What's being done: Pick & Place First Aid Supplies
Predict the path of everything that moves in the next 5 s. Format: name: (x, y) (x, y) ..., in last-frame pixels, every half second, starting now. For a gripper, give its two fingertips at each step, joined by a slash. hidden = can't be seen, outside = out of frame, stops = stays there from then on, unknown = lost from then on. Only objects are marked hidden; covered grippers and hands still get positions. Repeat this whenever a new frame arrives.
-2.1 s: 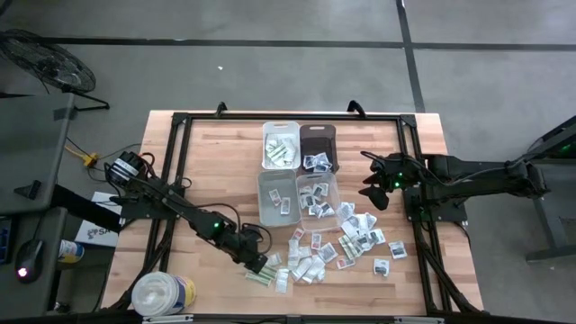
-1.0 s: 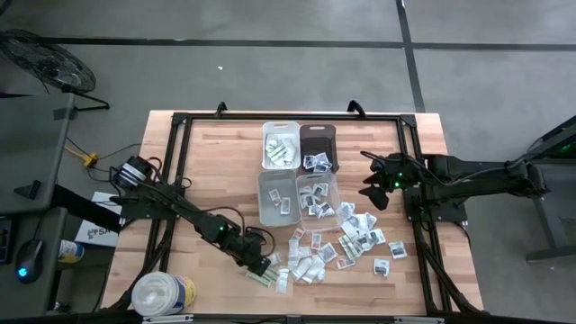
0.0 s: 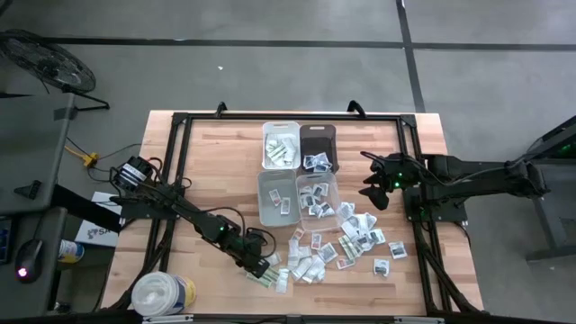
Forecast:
green and white stick packet: (268, 272) (276, 266) (284, 260) (290, 234) (296, 195) (290, 176) (285, 158) stops
robot's left gripper: (260, 270)/(260, 271) (263, 270)/(263, 270) (274, 262)/(274, 262) (285, 245)/(285, 245) (296, 187)/(296, 187) (283, 156)/(283, 156) (274, 152)/(274, 152) (272, 153)/(273, 154) (268, 151)/(275, 155) (258, 184)/(261, 191) (243, 228)/(247, 236)

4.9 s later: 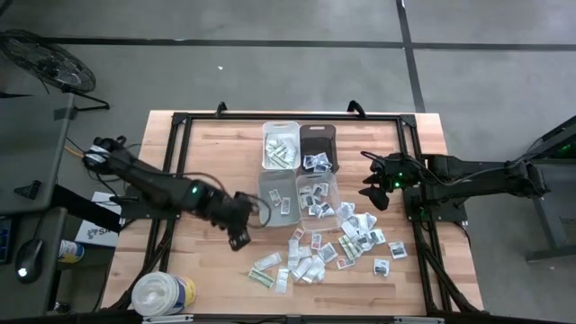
green and white stick packet: (261, 277) (261, 277) (261, 277) (261, 277) (261, 278) (264, 281) (266, 283) (281, 271) (296, 259) (307, 215) (299, 174)
robot's left gripper: (245, 222)/(249, 230) (246, 254)/(250, 259) (247, 265)/(251, 270) (249, 270)/(254, 274) (251, 271)/(256, 275) (257, 276)/(262, 280) (258, 277)/(259, 278) (263, 283)/(263, 283) (288, 271)/(288, 271) (302, 213)/(302, 213) (289, 168)/(289, 168)

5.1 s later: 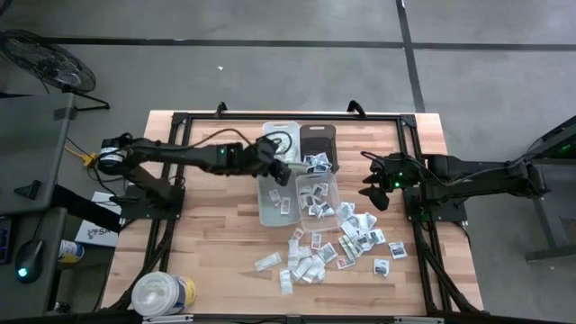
green and white stick packet: (297, 167) (285, 151) stops
robot's left gripper: (288, 164)/(288, 164) (275, 148)/(275, 148) (275, 150)/(275, 150) (274, 151)/(277, 152) (268, 145)/(273, 149) (264, 178)/(263, 185) (258, 224)/(254, 231) (260, 251)/(253, 254) (265, 265)/(258, 267) stops

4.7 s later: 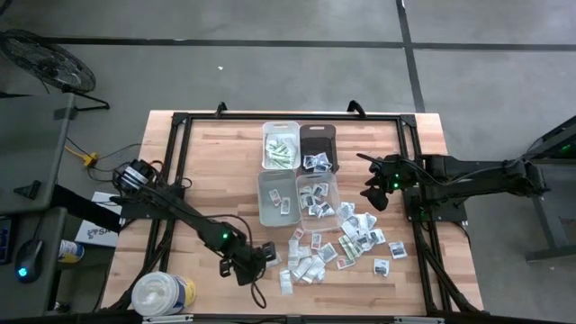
long white packet: (267, 261) (267, 261) (268, 264) (268, 264) hidden hidden hidden hidden (287, 149) (285, 152) hidden
robot's left gripper: (264, 268)/(257, 270) (264, 262)/(257, 266) (259, 264)/(252, 266) (254, 266)/(254, 267) (266, 263)/(266, 263) (273, 252)/(273, 252) (287, 202)/(287, 202) (285, 156)/(285, 156) (280, 145)/(280, 145) (280, 148)/(280, 150) (277, 149)/(277, 156)

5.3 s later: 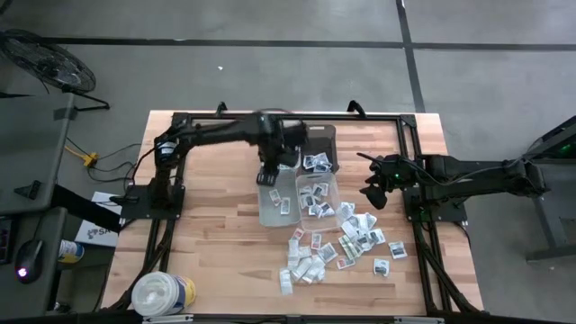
long white packet: (285, 282) (285, 282) (285, 282) hidden hidden hidden hidden (286, 279) (294, 264) hidden hidden
robot's left gripper: (276, 165)/(274, 173) (284, 213)/(282, 222) (289, 257)/(289, 267) (289, 269)/(289, 279) (284, 266)/(286, 276) (282, 268)/(283, 276) (280, 274)/(280, 274) (279, 276)/(279, 276) (294, 249)/(294, 249) (292, 210)/(292, 210) (284, 152)/(284, 152)

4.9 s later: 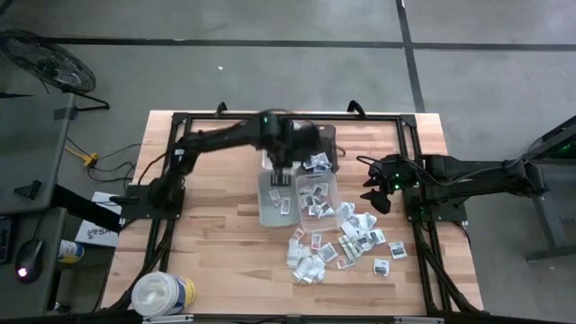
long white packet: hidden (287, 136) (288, 143) (287, 148) hidden hidden (286, 153) stops
robot's left gripper: (286, 161)/(286, 161) (277, 128)/(277, 128) (280, 136)/(280, 136) (281, 137)/(280, 140) (279, 138)/(277, 145) (292, 176)/(288, 184) (301, 223)/(298, 233) (300, 252)/(297, 262) (296, 250)/(302, 258) (300, 243)/(306, 250) (294, 244)/(301, 251)

